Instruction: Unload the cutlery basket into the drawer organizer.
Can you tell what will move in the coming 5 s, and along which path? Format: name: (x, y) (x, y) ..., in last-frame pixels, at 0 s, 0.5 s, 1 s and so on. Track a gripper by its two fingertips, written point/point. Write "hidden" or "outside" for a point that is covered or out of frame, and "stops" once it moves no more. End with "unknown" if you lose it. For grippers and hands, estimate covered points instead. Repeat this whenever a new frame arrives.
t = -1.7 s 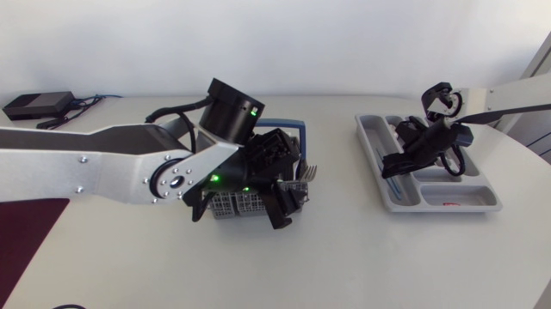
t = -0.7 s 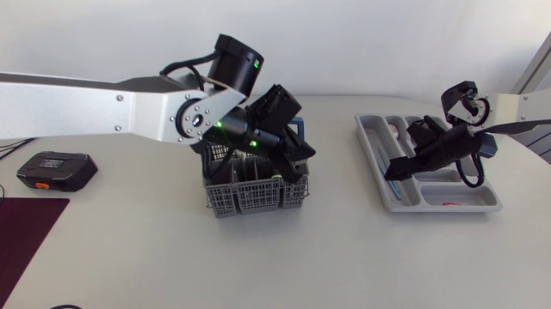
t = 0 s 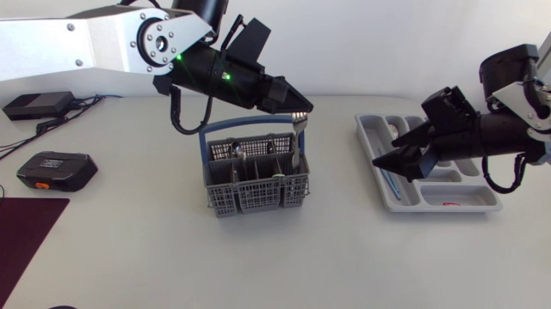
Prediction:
metal fork: (297, 141) (303, 146) (309, 151) (315, 156) (315, 168) (316, 180) (329, 178) (394, 126) (424, 115) (430, 130) (436, 145)
robot's left gripper: (313, 110)/(313, 110) (320, 103)/(320, 103) (329, 110)/(329, 110) (332, 111)/(332, 111) (332, 117)/(332, 117) (327, 134)/(329, 134) (306, 109)/(321, 111) (254, 82)/(278, 90) (225, 98)/(250, 112) (207, 112)/(232, 128) (204, 123)/(229, 141)
robot's right gripper: (370, 165)/(391, 146) (333, 184)/(347, 151) (311, 197)/(321, 163) (308, 188)/(311, 177) (310, 196)/(310, 193) (312, 208)/(312, 207) (324, 221)/(324, 221) (402, 152)/(402, 151) (430, 134)/(431, 133) (431, 145)/(432, 145) (430, 156)/(433, 155)

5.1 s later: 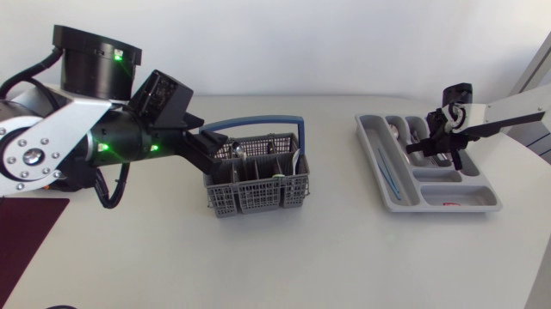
green plastic spoon: (276, 184) (276, 184) (276, 184) hidden hidden hidden (280, 165) (305, 163) (330, 160) (332, 164) (334, 167)
robot's left gripper: (204, 123)/(229, 141) (209, 135)/(233, 157) (245, 152)/(260, 181) (272, 153)/(279, 179) (278, 162)/(281, 176) (282, 169)/(282, 171) (274, 127)/(274, 128) (308, 115)/(309, 116) (322, 132)/(323, 133) (328, 136)/(329, 137) (326, 141)/(328, 142)
robot's right gripper: (430, 154)/(435, 153) (418, 132)/(442, 127) (380, 146)/(409, 129) (376, 183)/(405, 161) (374, 187)/(403, 164) (377, 188)/(406, 165) (373, 191)/(402, 163) (351, 194)/(381, 161) (324, 181)/(343, 160) (318, 168)/(326, 159) (320, 168)/(322, 166)

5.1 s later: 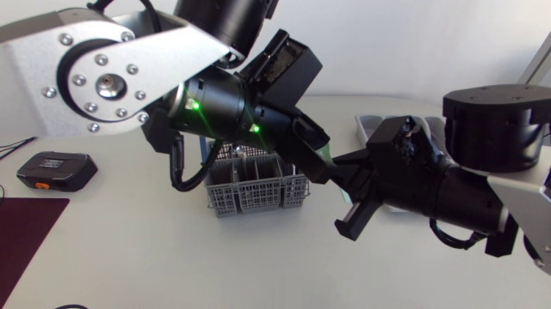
green plastic spoon: (334, 168) (346, 185) (399, 187) (444, 190) (462, 192) (459, 192) (454, 197) (449, 201) (449, 201) hidden hidden
white plastic spoon: (294, 169) (294, 169) (294, 169) (294, 169) (294, 169) (293, 171) (292, 176) (291, 181) (291, 181) hidden hidden
robot's left gripper: (325, 140)/(330, 144) (299, 97)/(329, 117) (282, 103)/(310, 126) (284, 115)/(309, 138) (282, 113)/(306, 136) (280, 115)/(303, 140) (276, 122)/(299, 149) (272, 107)/(299, 143) (276, 138)/(300, 177) (279, 157)/(299, 184) (284, 155)/(302, 177)
robot's right gripper: (319, 169)/(321, 167) (333, 189)/(335, 186) (388, 203)/(389, 201) (433, 189)/(433, 188) (444, 197)/(444, 196) (449, 201)/(449, 190) (448, 205)/(447, 191) (448, 205)/(448, 190) (445, 196)/(449, 180) (426, 200)/(431, 183) (420, 204)/(425, 187)

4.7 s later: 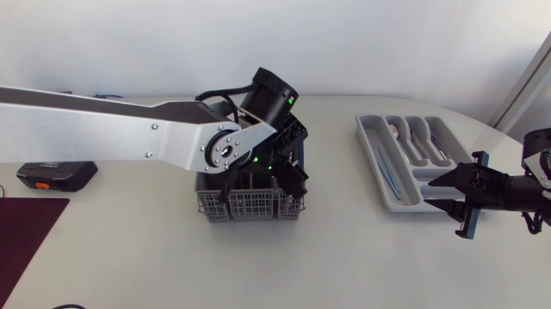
robot's left gripper: (280, 151)/(300, 175) (287, 156)/(302, 174) (297, 162)/(304, 170) (292, 173)/(294, 175) (291, 162)/(298, 169) (291, 165)/(301, 176) (298, 165)/(305, 173) (303, 166)/(304, 167) (297, 167)/(298, 167) (301, 159)/(301, 159) (313, 148)/(313, 148)
robot's right gripper: (422, 203)/(427, 186) (418, 209)/(422, 192) (416, 213)/(421, 196) (415, 214)/(420, 197) (412, 219)/(417, 201) (411, 219)/(416, 202) (410, 220)/(415, 203) (409, 222)/(414, 204) (408, 222)/(413, 204) (403, 224)/(408, 206) (402, 212)/(408, 194)

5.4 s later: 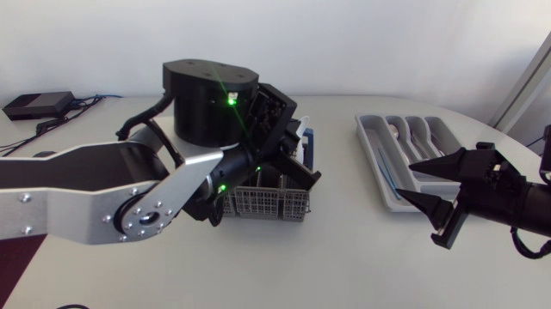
white plastic spoon: (300, 144) (331, 137) (344, 153) (348, 161) (349, 162) (363, 167) (408, 172) (453, 177) (465, 188) (449, 202) (448, 201)
robot's left gripper: (301, 124)/(301, 124) (331, 116)/(331, 116) (345, 132)/(345, 132) (344, 139)/(344, 139) (341, 139)/(345, 141) (312, 122)/(339, 130) (253, 52)/(292, 56) (233, 46)/(272, 62) (236, 97)/(264, 125) (233, 123)/(256, 153) (217, 126)/(241, 155)
robot's right gripper: (394, 193)/(408, 169) (358, 183)/(375, 162) (337, 164)/(354, 149) (336, 157)/(342, 152) (336, 160)/(337, 159) (340, 162)/(340, 162) (377, 192)/(377, 191) (439, 178)/(439, 177) (460, 193)/(460, 192) (450, 205)/(449, 200) (454, 187)/(452, 174)

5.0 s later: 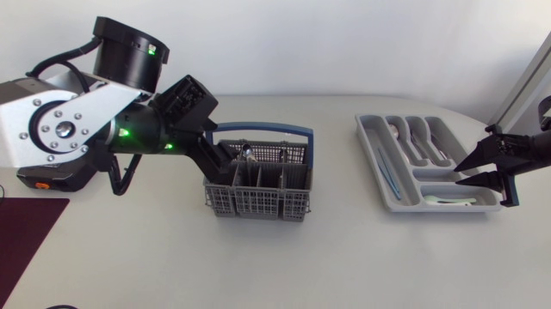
robot's left gripper: (217, 126)/(241, 155) (217, 146)/(238, 175) (232, 150)/(250, 177) (241, 153)/(257, 178) (244, 147)/(263, 171) (256, 153)/(270, 172) (262, 160)/(270, 170) (265, 160)/(271, 167) (263, 159)/(267, 163) (264, 155)/(265, 157) (263, 158)/(263, 158)
robot's right gripper: (454, 187)/(452, 174) (427, 193)/(428, 173) (378, 206)/(382, 180) (369, 218)/(374, 193) (368, 220)/(374, 194) (368, 220)/(373, 194) (368, 224)/(373, 198) (368, 225)/(373, 200) (365, 226)/(369, 202) stops

